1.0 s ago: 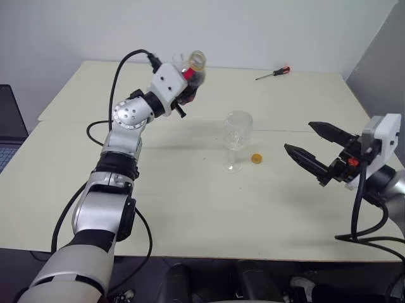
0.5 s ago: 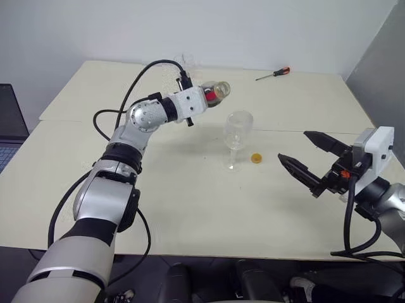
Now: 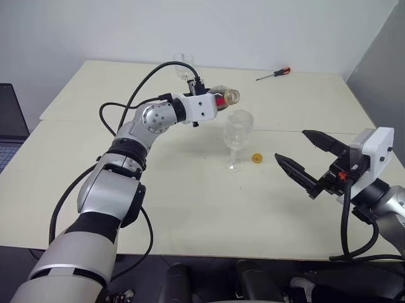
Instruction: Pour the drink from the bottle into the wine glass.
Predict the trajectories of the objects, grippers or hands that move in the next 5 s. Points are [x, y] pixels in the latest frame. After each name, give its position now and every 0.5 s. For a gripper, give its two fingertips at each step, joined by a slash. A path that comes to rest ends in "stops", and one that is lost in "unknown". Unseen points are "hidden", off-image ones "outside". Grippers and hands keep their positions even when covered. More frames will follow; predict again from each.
plastic drink bottle with red label: [211, 100] [213, 100] [214, 96] [214, 90] [214, 88] [213, 88] [211, 88] [212, 88] [213, 86] [213, 87] [216, 86]
left gripper: [208, 90]/[211, 107] [214, 90]/[209, 106] [217, 86]/[208, 102] [218, 78]/[207, 94] [219, 77]/[207, 93] [218, 77]/[206, 93] [218, 78]/[204, 93] [218, 77]/[205, 92] [219, 76]/[206, 91] [219, 76]/[206, 91] [221, 75]/[209, 91]
right gripper: [275, 154]/[302, 131] [277, 155]/[305, 132] [282, 153]/[311, 132] [282, 155]/[311, 133] [282, 162]/[309, 139] [281, 163]/[309, 140] [281, 165]/[308, 142] [280, 168]/[306, 145] [279, 170]/[305, 149] stops

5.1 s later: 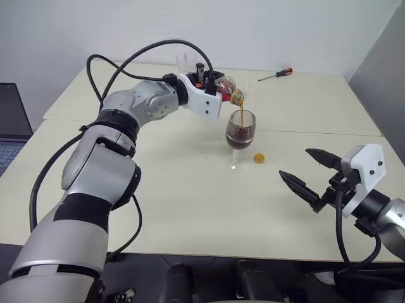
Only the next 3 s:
plastic drink bottle with red label: [217, 86] [195, 79] [159, 116] [143, 124] stops
left gripper: [222, 75]/[210, 90] [187, 75]/[203, 83] [148, 114]/[168, 117] [135, 124]/[156, 127] [136, 128]/[159, 135] [124, 123]/[147, 136] [103, 110]/[128, 126]
right gripper: [279, 171]/[305, 150] [276, 168]/[302, 146] [267, 161]/[288, 135] [261, 160]/[278, 130] [261, 159]/[276, 128] [268, 157]/[280, 127] [271, 159]/[281, 129]

